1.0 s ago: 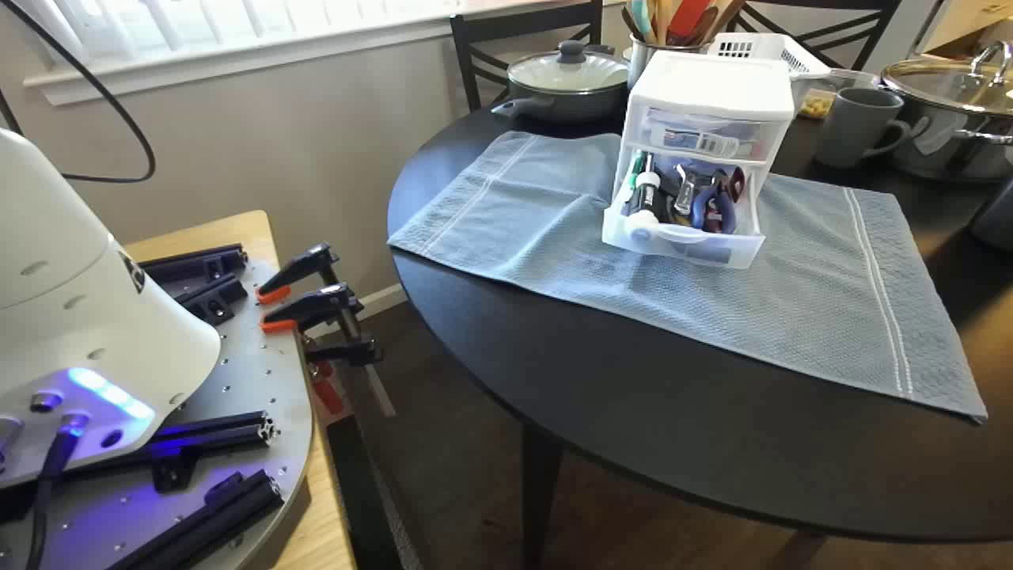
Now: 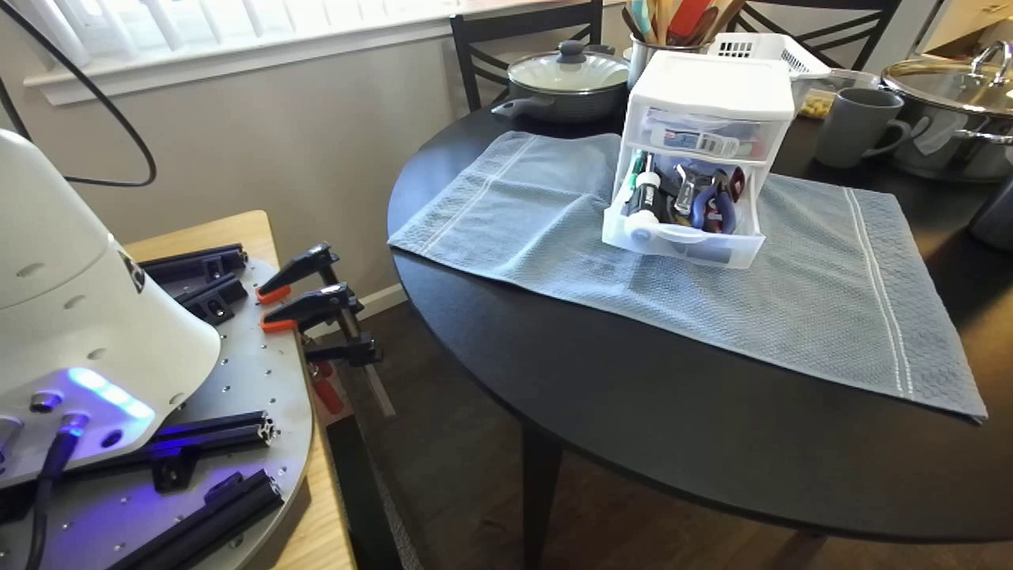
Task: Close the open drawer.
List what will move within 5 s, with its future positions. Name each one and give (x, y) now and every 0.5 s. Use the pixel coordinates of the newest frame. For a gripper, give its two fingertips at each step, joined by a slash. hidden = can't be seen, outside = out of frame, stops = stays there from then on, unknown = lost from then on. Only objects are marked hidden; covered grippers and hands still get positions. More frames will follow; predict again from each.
clear plastic drawer with tools: (689, 199) (689, 199) (689, 199) (689, 199) (689, 199) (689, 199) (689, 199) (689, 199) (691, 191) (695, 175) (698, 160)
gripper: outside (502, 123)/(507, 92) (536, 220)/(563, 181) (534, 250)/(572, 211) (571, 257)/(601, 214) (583, 290)/(606, 246) (608, 319)/(620, 292) (635, 289)/(637, 286) (644, 256)/(645, 254) (652, 231)/(654, 228) (651, 194)/(652, 192)

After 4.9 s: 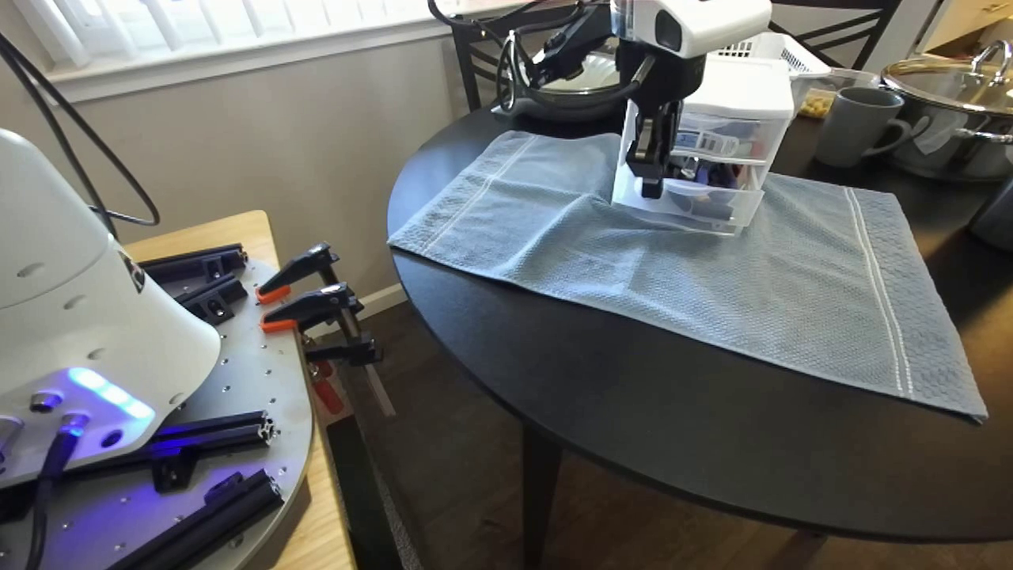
gripper: (652, 197)/(653, 196) (650, 184)/(651, 182) (646, 177)/(648, 175) (654, 168)/(654, 165) (675, 166)/(676, 164) (672, 162)/(672, 159) (663, 158)/(664, 155) (661, 161)/(661, 158) (663, 158)/(664, 155) (658, 170)/(659, 168) (648, 196)/(647, 193)

